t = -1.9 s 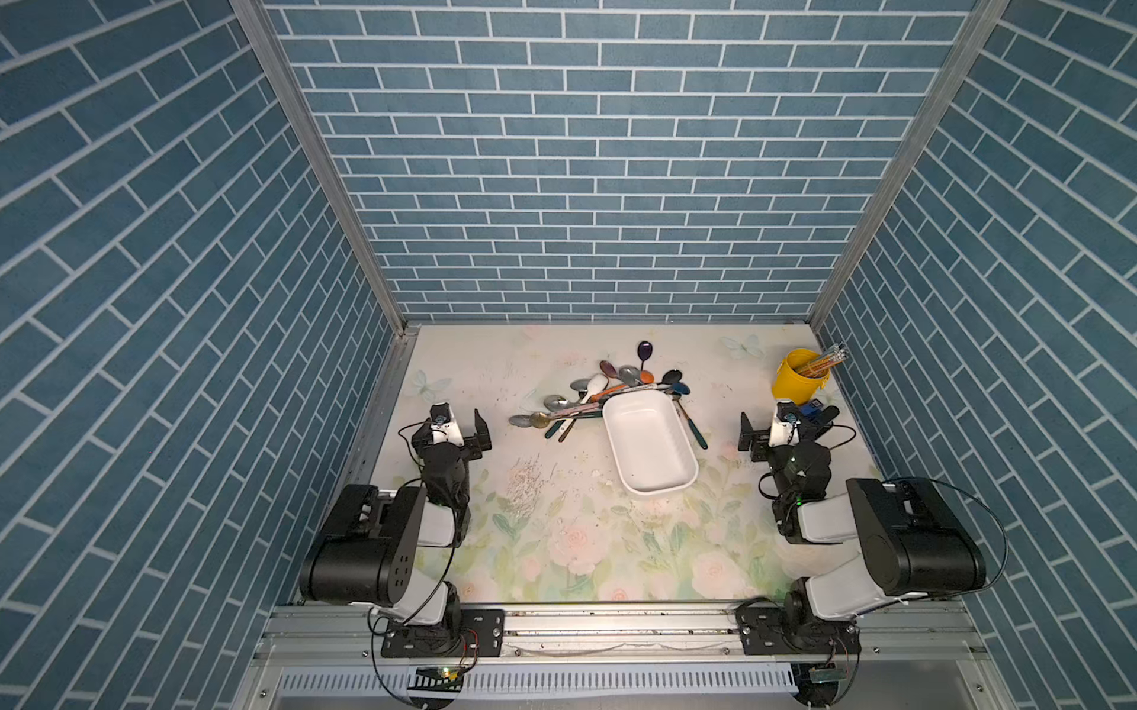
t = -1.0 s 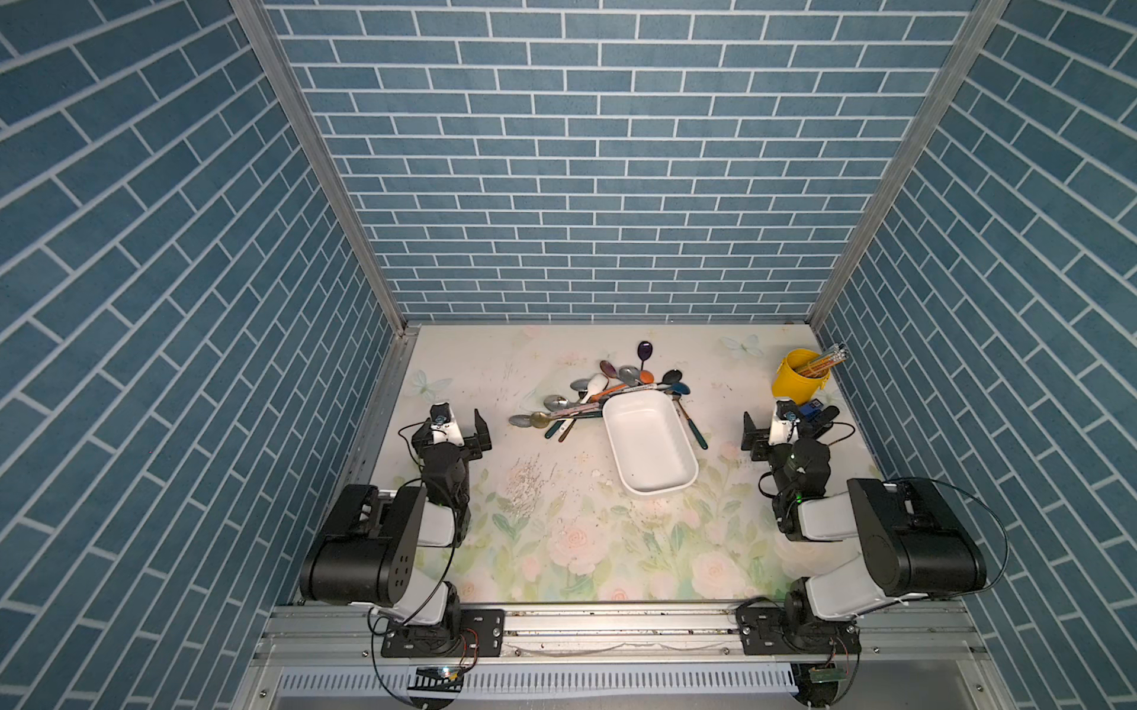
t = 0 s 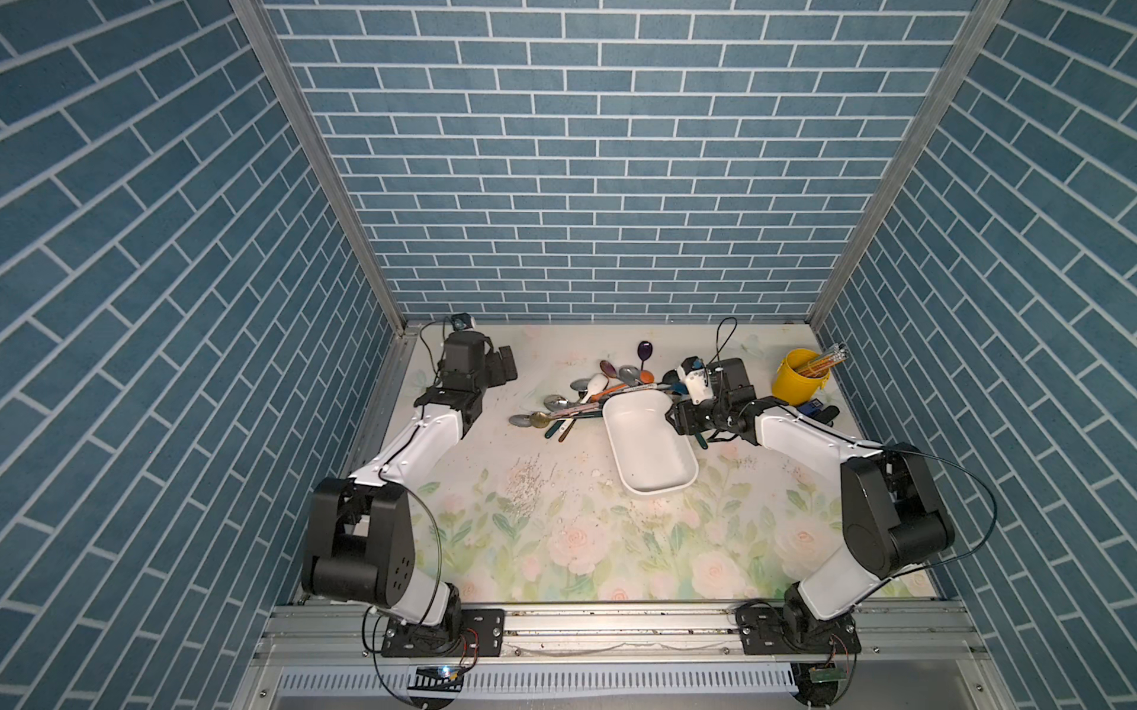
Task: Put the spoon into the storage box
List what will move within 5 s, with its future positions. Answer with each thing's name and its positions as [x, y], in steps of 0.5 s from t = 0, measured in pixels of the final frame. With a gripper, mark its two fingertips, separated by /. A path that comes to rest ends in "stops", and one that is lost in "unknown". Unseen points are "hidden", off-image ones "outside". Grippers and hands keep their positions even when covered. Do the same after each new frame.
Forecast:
white storage box: [650, 442] [627, 454] [622, 457] stops
gold spoon with green handle: [688, 419] hidden hidden [688, 419] [688, 419] [688, 419] [686, 420] [692, 431] [697, 435] [652, 431] [627, 447]
robot's left gripper: [464, 362]/[506, 353] [535, 404]/[575, 402] [557, 440]/[588, 439] [565, 453]/[580, 454] [568, 443]/[583, 443] [567, 439]/[588, 441] [560, 431]/[587, 432] [547, 428]/[574, 429] [548, 441]/[572, 442] [559, 450]/[576, 448] [569, 447]/[586, 442]
robot's right gripper: [668, 416]/[689, 411] [636, 441]/[656, 436] [638, 451]/[659, 447] [685, 408]/[709, 405] [693, 425]/[713, 420] [693, 432]/[709, 428] [688, 433]/[697, 430] [695, 448]/[700, 446] [702, 459]/[708, 457] [657, 448]/[663, 447] [632, 463]/[638, 462]

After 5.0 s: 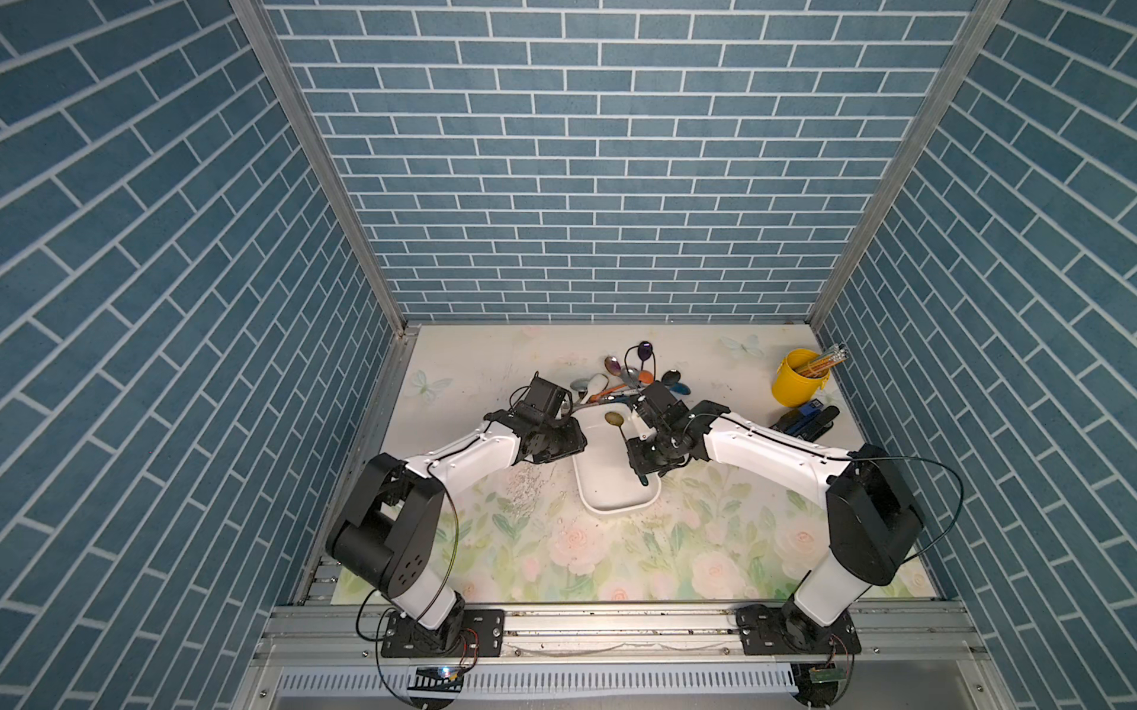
white storage box: [615, 458] [615, 458] [618, 459] [620, 460] [621, 460] [624, 459] [625, 456] [624, 456] [627, 454] [639, 467] [643, 472]
gold spoon with green handle: [627, 447] [627, 459] [625, 462] [624, 463] [624, 463] [628, 463] [633, 461] [633, 461] [636, 461] [645, 470] [648, 474]
robot's left gripper: [569, 447]/[586, 442] [549, 440]/[588, 429] [538, 443]/[578, 435] [549, 447]/[584, 446] [568, 453]/[598, 456] [581, 452]/[610, 455] [578, 437]/[613, 442] [549, 400]/[585, 396] [553, 398]/[586, 386] [563, 402]/[589, 382] [565, 405]/[583, 381]
robot's right gripper: [632, 463]/[638, 462] [632, 477]/[638, 476] [628, 477]/[637, 475] [620, 454]/[638, 450] [657, 416]/[675, 414] [686, 405]/[705, 405] [671, 385]/[689, 385] [644, 433]/[662, 428] [653, 448]/[660, 446] [669, 461]/[674, 459] [666, 439]/[683, 433]

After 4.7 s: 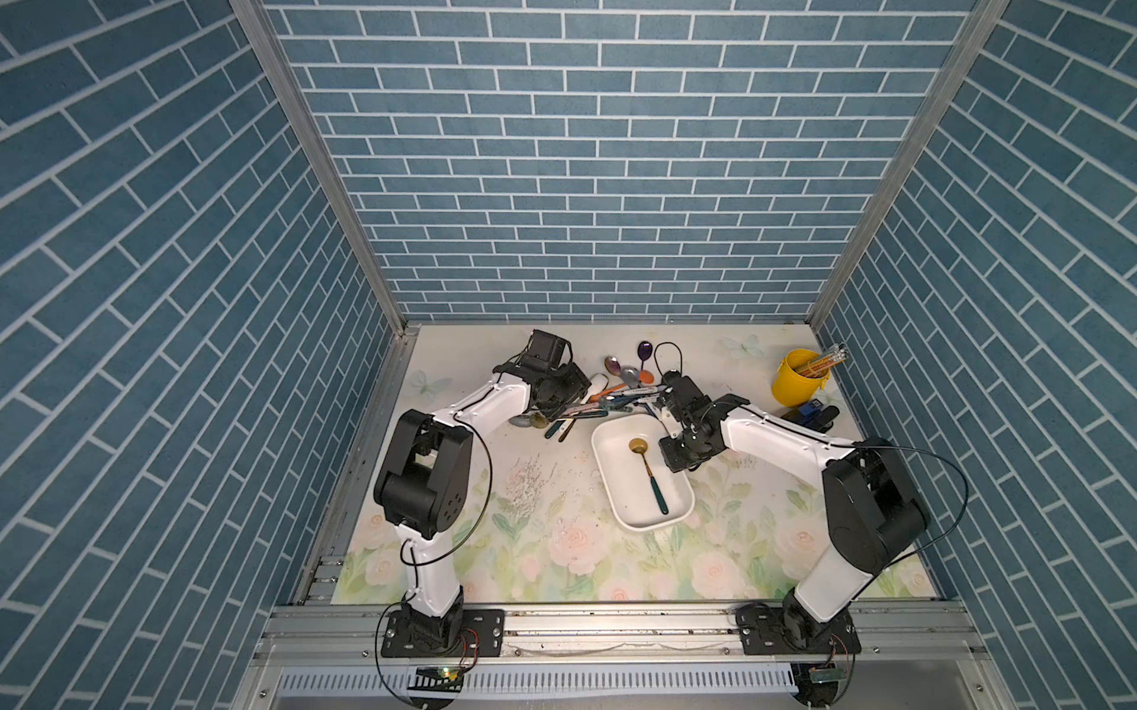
silver spoon with pink handle: [549, 415] hidden hidden hidden [567, 415] [568, 412] [572, 410] [576, 408] stops
gold spoon with green handle: [567, 417] [567, 417] [567, 417] [565, 421] [563, 426] [561, 428] [554, 433] stops
gold spoon with green handle: [572, 412] [572, 412] [572, 412] [570, 413] [566, 414] [563, 415] [554, 417] stops
robot's left gripper: [565, 406]/[588, 384] [567, 410]/[583, 387] [571, 408]/[584, 388] [566, 420]/[579, 402] [564, 422]/[574, 407] [565, 420]/[571, 411] [560, 423]/[565, 416] [560, 422]/[564, 418] [554, 422]/[558, 419] [552, 414]/[557, 411] [576, 422]/[582, 420]
robot's right gripper: [667, 463]/[681, 458] [673, 433]/[691, 428] [687, 441]/[704, 437] [687, 443]/[702, 439] [683, 445]/[698, 442] [681, 448]/[696, 444] [680, 447]/[694, 444] [679, 446]/[693, 443] [670, 444]/[685, 441] [655, 436]/[672, 433] [646, 426]/[658, 426]

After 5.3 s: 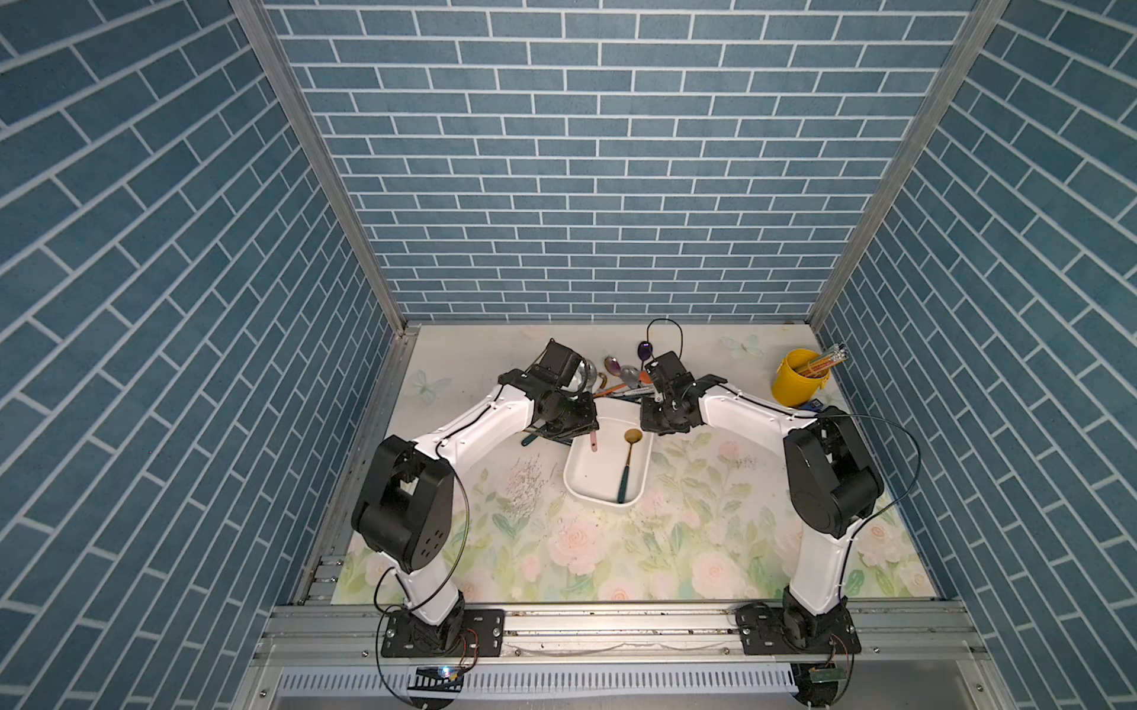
gold spoon with green handle: [629, 463] [613, 459] [608, 458] [608, 458] [604, 458] [604, 456] [608, 464] stops
silver spoon with pink handle: [592, 412] [608, 434] [615, 454] [621, 461] [624, 463] stops
robot's left gripper: [592, 429]/[598, 427] [607, 456]/[612, 455] [608, 483]/[613, 484] [607, 485]/[619, 486] [606, 449]/[631, 449] [546, 424]/[572, 412] [541, 436]/[562, 417] [536, 444]/[555, 424] [540, 445]/[554, 430] [543, 445]/[550, 438] [543, 446]/[548, 442]
robot's right gripper: [648, 424]/[651, 424] [640, 424]/[650, 425] [640, 419]/[653, 419] [641, 419]/[655, 420] [640, 426]/[655, 427] [640, 439]/[648, 438] [642, 442]/[653, 441] [652, 418]/[666, 416] [676, 435]/[690, 434] stops

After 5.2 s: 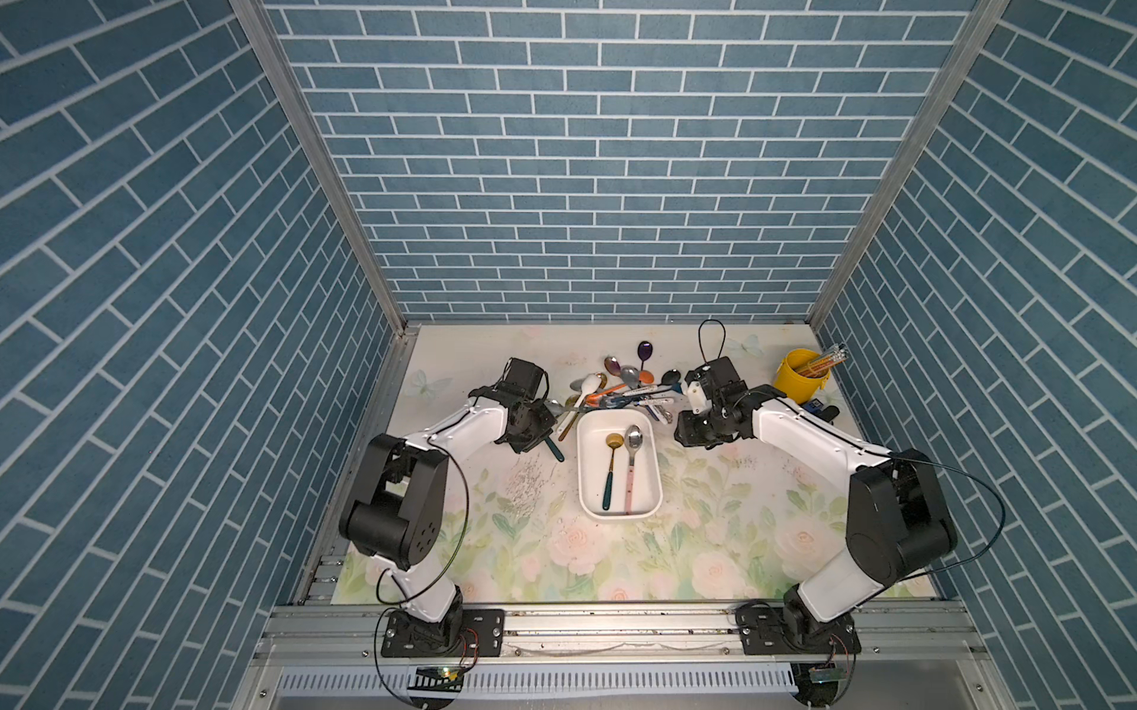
white storage box: [618, 463] [618, 463] [618, 463] [618, 463] [618, 463] [618, 463] [620, 465] [625, 472] [631, 481] stops
gold spoon with green handle: [611, 469] [611, 469] [608, 469] [604, 470] [604, 470] [604, 470] [604, 470] [608, 477] [612, 486] stops
silver spoon with pink handle: [631, 465] [631, 465] [631, 465] [631, 465] [631, 465] [631, 465] [631, 467] [635, 473] [640, 481] stops
gold spoon with green handle: [542, 433] [587, 429] [616, 447] [616, 474] [618, 476] [618, 476] [618, 477] [622, 484] [628, 492] stops
robot's left gripper: [543, 437]/[548, 433] [591, 418]/[597, 416] [616, 458]/[622, 458] [614, 481]/[621, 480] [616, 451]/[637, 450] [574, 397]/[609, 399] [534, 402]/[574, 406] [522, 416]/[558, 424] [521, 424]/[551, 432] [528, 430]/[547, 435] [530, 434]/[538, 436]
robot's right gripper: [676, 437]/[690, 436] [671, 433]/[685, 433] [667, 436]/[680, 436] [668, 440]/[682, 440] [654, 438]/[668, 437] [643, 427]/[656, 426] [640, 435]/[646, 434] [649, 447]/[651, 447] [650, 451]/[663, 448] stops

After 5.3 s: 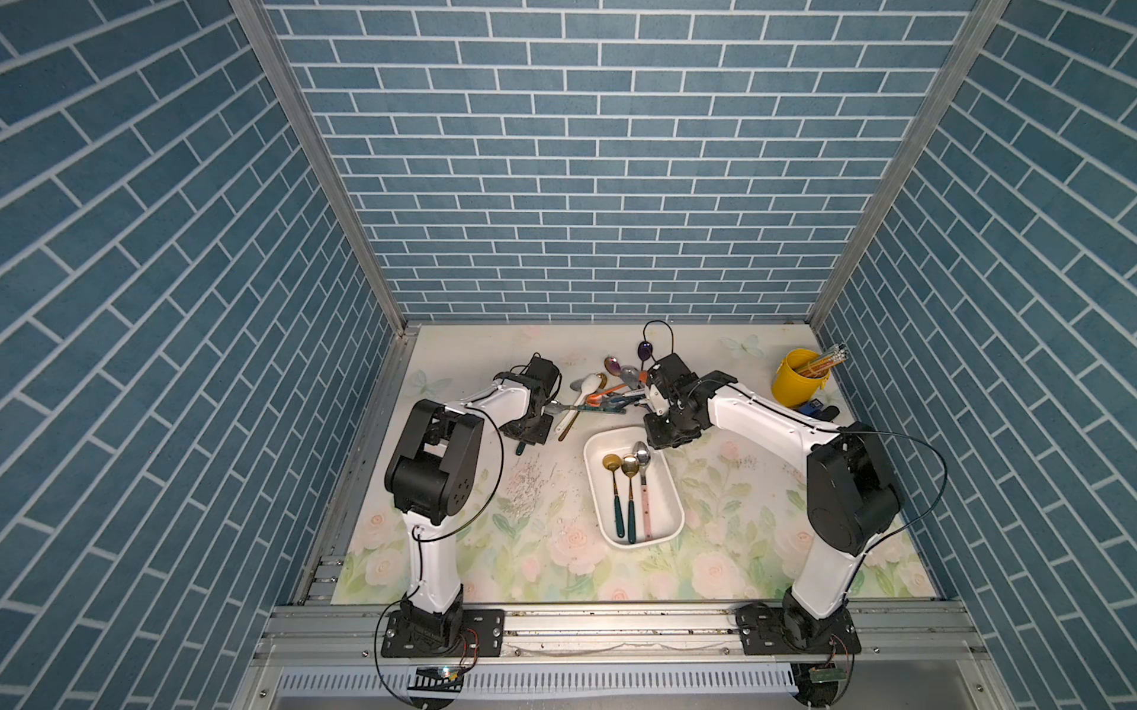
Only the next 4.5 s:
gold spoon with green handle: [535, 419] [535, 403] [541, 398] [571, 435] [602, 472] [612, 484] [610, 487] [601, 488] stops
robot's left gripper: [522, 436]/[529, 438] [515, 421]/[522, 422] [541, 413]/[548, 412] [593, 461]/[600, 460] [603, 492]/[609, 492] [610, 500]/[617, 499] [609, 495]/[629, 492] [561, 430]/[584, 424] [540, 418]/[565, 419] [530, 427]/[555, 426]
robot's right gripper: [649, 443]/[662, 440] [647, 449]/[660, 447] [644, 451]/[657, 451] [652, 435]/[666, 435] [678, 445]/[693, 446] [682, 460]/[698, 461] [678, 462]/[693, 462] [660, 480]/[673, 479] [661, 452]/[675, 450] [633, 397]/[644, 390]

